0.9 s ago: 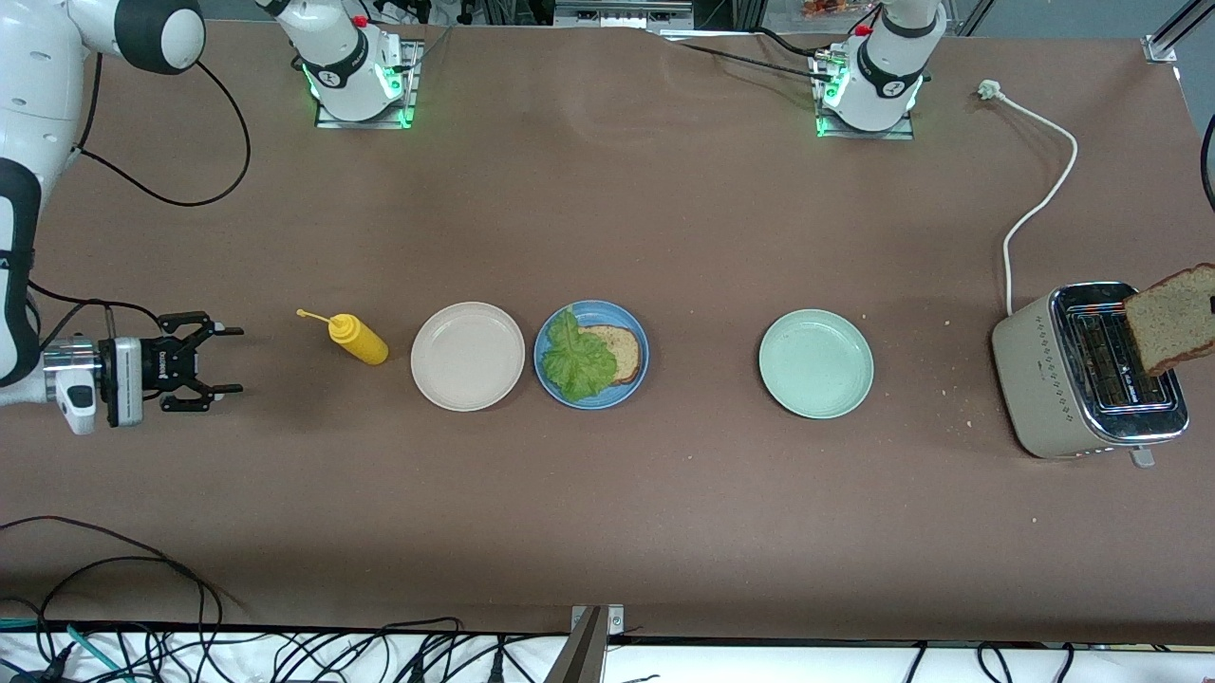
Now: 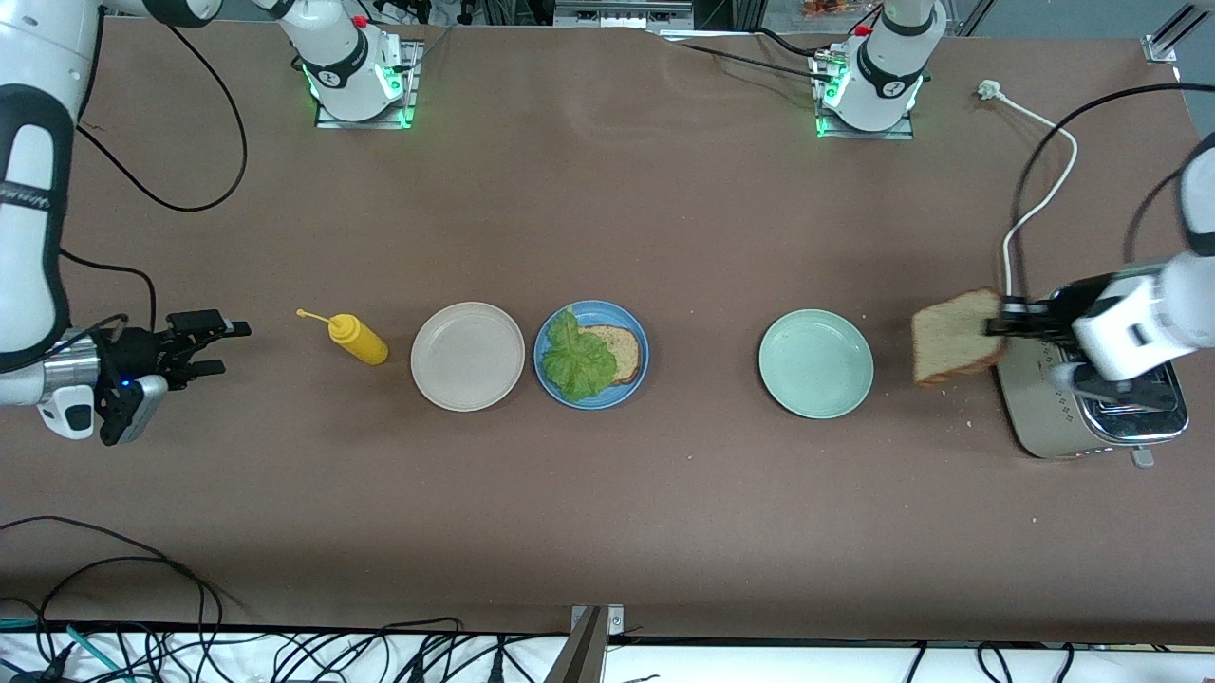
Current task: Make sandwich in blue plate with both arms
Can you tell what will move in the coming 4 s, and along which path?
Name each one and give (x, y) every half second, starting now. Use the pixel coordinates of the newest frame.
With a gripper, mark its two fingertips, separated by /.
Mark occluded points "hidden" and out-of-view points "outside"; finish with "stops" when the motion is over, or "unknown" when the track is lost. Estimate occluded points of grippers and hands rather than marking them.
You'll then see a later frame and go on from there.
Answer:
slice of brown toast: (957, 336) (751, 330) (618, 322) (569, 325) (579, 348) (586, 354) stops
robot's left gripper: (983, 329)/(988, 330) (758, 324)/(763, 324) (622, 315)/(626, 315) (575, 315)/(579, 315) (595, 343)/(599, 344) (612, 364)/(638, 366) (683, 395)/(725, 399) (864, 371)/(925, 386) (941, 274)/(1018, 290)
robot's right gripper: (222, 363)/(247, 328) (212, 313)/(261, 298) (148, 251)/(213, 243) (165, 228)/(229, 220) (125, 239)/(194, 241) (107, 227)/(178, 231) stops

